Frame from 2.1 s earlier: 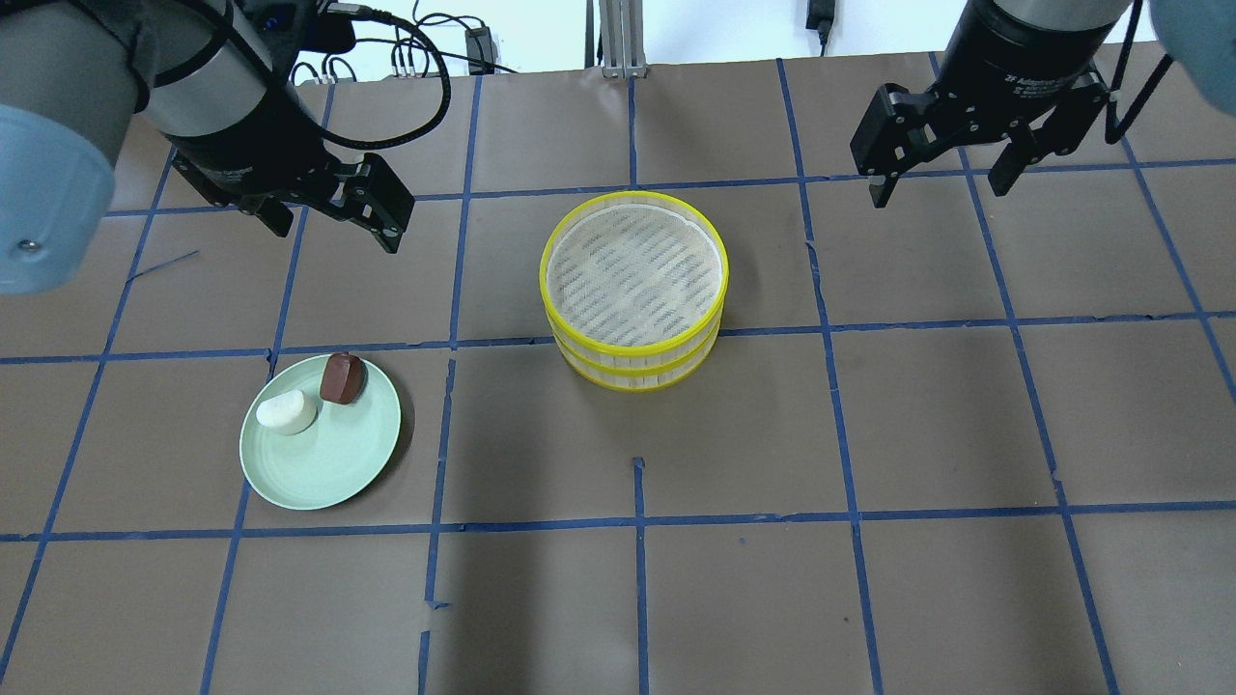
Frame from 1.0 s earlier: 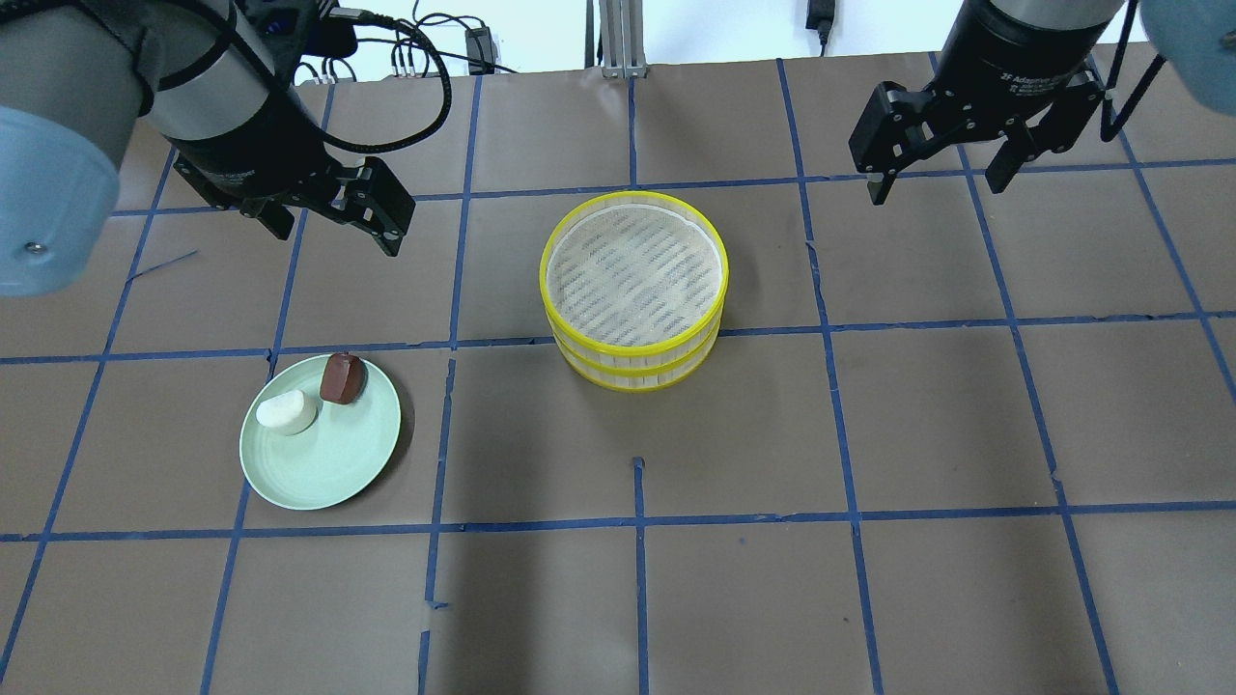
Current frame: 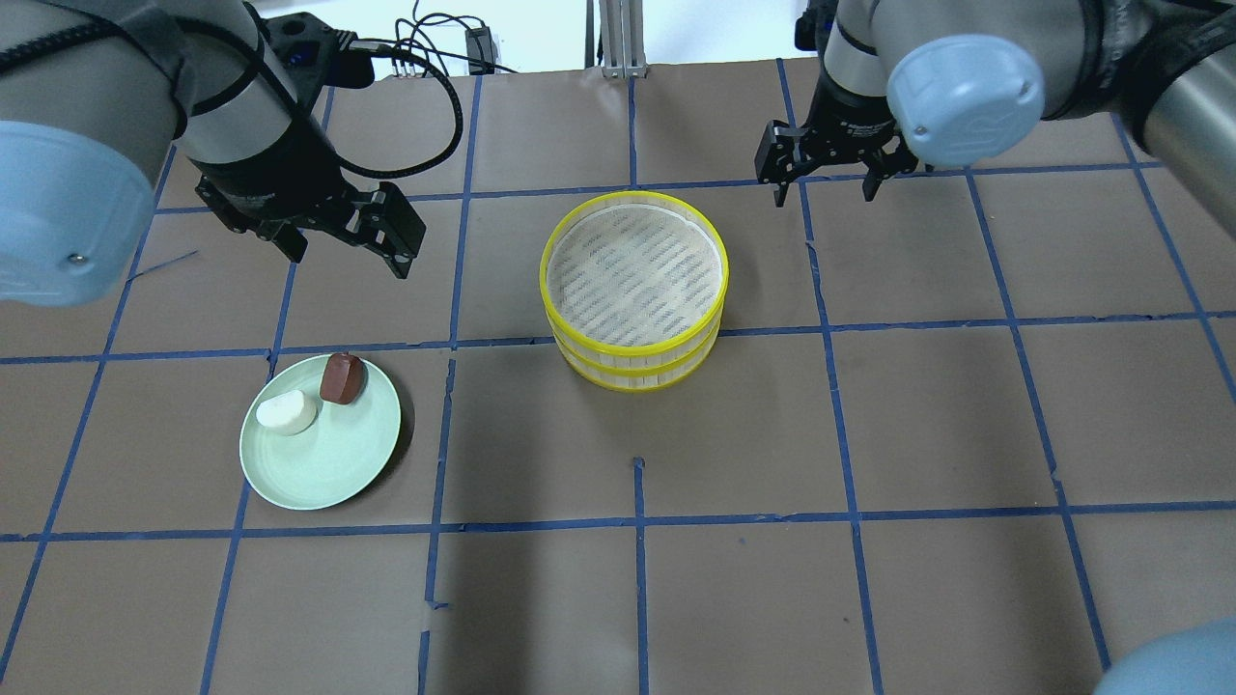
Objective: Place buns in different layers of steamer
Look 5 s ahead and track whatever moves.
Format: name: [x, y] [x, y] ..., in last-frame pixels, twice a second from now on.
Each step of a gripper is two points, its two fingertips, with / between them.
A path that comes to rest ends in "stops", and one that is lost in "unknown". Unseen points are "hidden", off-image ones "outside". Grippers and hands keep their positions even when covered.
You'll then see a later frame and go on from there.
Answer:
white bun: [286, 411] [286, 411] [286, 411] [286, 411] [286, 411] [286, 411] [284, 410] [288, 389] [299, 350] [330, 313] [398, 286]
yellow steamer tier with cloth liner: [633, 282] [633, 282] [634, 282] [652, 275] [669, 268] [742, 255] [813, 251] [834, 252] stops
robot's left gripper: [305, 256]/[402, 270] [306, 317]/[391, 333] [242, 346]/[320, 364] [225, 365]/[299, 385] [236, 387]/[307, 407] [249, 401]/[294, 414] [252, 419]/[294, 431] [264, 417]/[280, 421] [269, 373]/[272, 374] [323, 310]/[326, 311] [460, 275]/[462, 275]
robot's right gripper: [782, 199]/[863, 195] [721, 241]/[797, 239] [697, 268]/[759, 267] [722, 274]/[734, 274] [738, 271]/[745, 271] [834, 236]/[841, 236] [911, 227]/[918, 225] [925, 220]/[932, 219] stops

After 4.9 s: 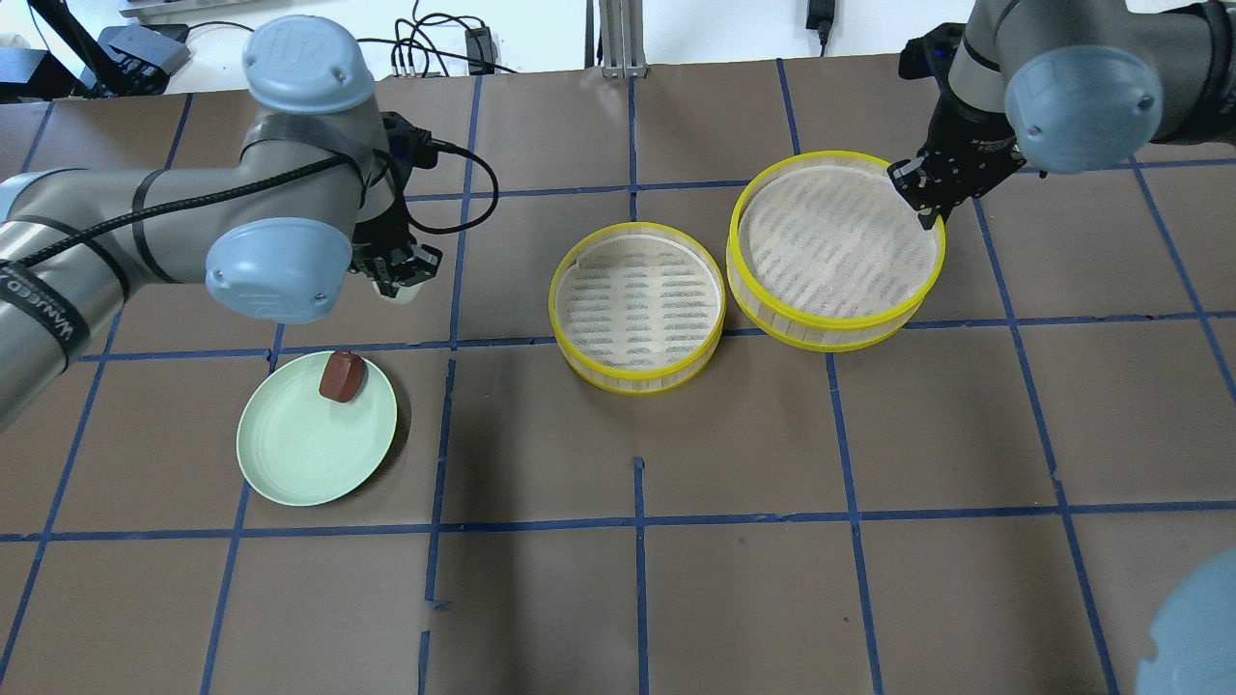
white bun: [398, 286] hidden [629, 276] [656, 289] hidden hidden hidden hidden hidden hidden hidden
brown bun: [342, 378] [342, 378] [342, 378] [342, 378] [342, 378] [342, 378] [342, 378] [342, 369] [342, 332] [348, 297] [440, 250]
yellow steamer tier with cloth liner: [836, 251] [836, 254] [832, 251] [809, 239] [709, 248] [641, 253] [635, 266] [640, 271] [636, 275] stops
robot's left gripper: [435, 281]/[437, 281] [551, 250]/[553, 251] [553, 254]/[587, 259] [490, 242]/[559, 266] [367, 296]/[432, 325] [322, 352]/[387, 380] [313, 364]/[373, 388] [310, 368]/[360, 389] [319, 355]/[325, 358] [351, 285]/[357, 287] [435, 242]/[440, 243]
robot's right gripper: [925, 224]/[932, 222] [925, 225]/[932, 224] [924, 224]/[931, 223] [907, 220]/[914, 219] [808, 243]/[815, 243] [729, 254]/[736, 255] [722, 269]/[729, 269] [730, 273]/[737, 274] [729, 278]/[736, 278] [718, 282]/[725, 282] [717, 282]/[723, 283]

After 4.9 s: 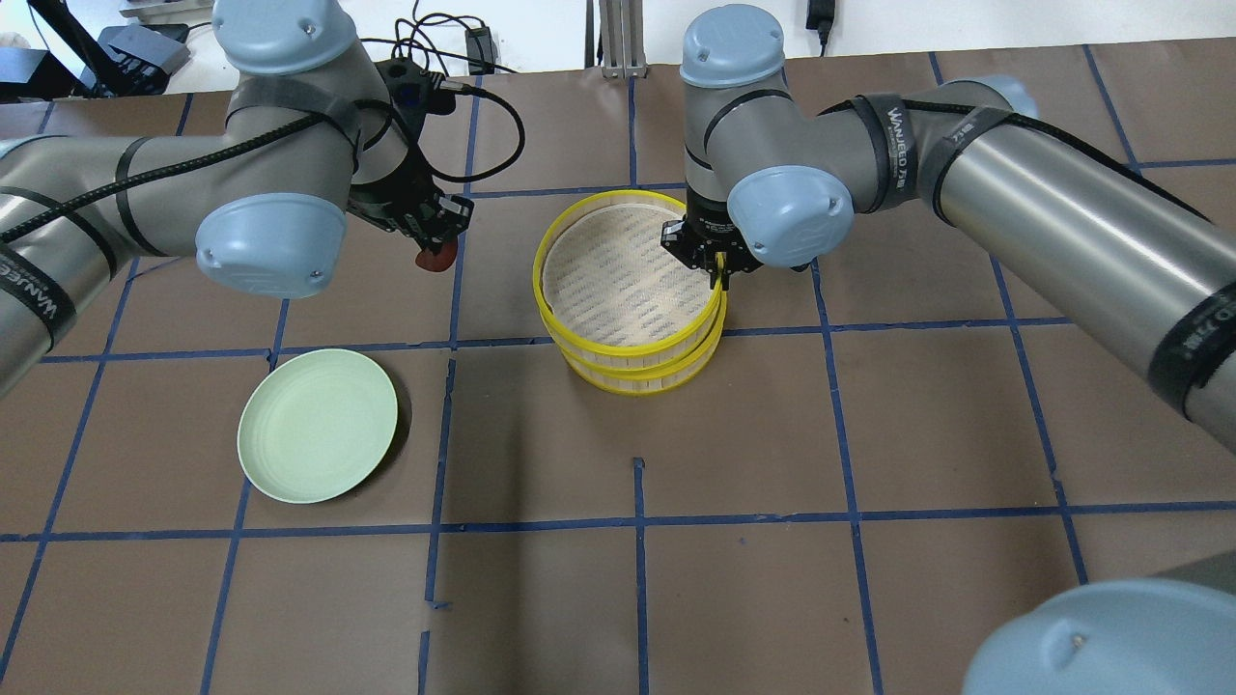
brown bun: [436, 251] [455, 244] [458, 243] [478, 242] [504, 238] [543, 241] [595, 253] [612, 294] stops
robot's left gripper: [424, 247]/[429, 248] [450, 237]/[455, 237] [451, 237]/[456, 237] [483, 234]/[489, 235] [499, 233]/[504, 233] [555, 237]/[559, 237] [574, 246]/[600, 240] [547, 244]/[625, 228] [437, 220]/[514, 238] [386, 216]/[462, 239] [388, 216]/[464, 239]
robot's right gripper: [716, 282]/[723, 283] [718, 282]/[725, 283] [725, 279]/[731, 279] [724, 286]/[735, 287] [762, 248]/[815, 254] [881, 189]/[957, 192] [922, 176]/[1020, 167] [874, 152]/[982, 156] [879, 155]/[990, 157] [879, 170]/[990, 171] [883, 184]/[994, 185]

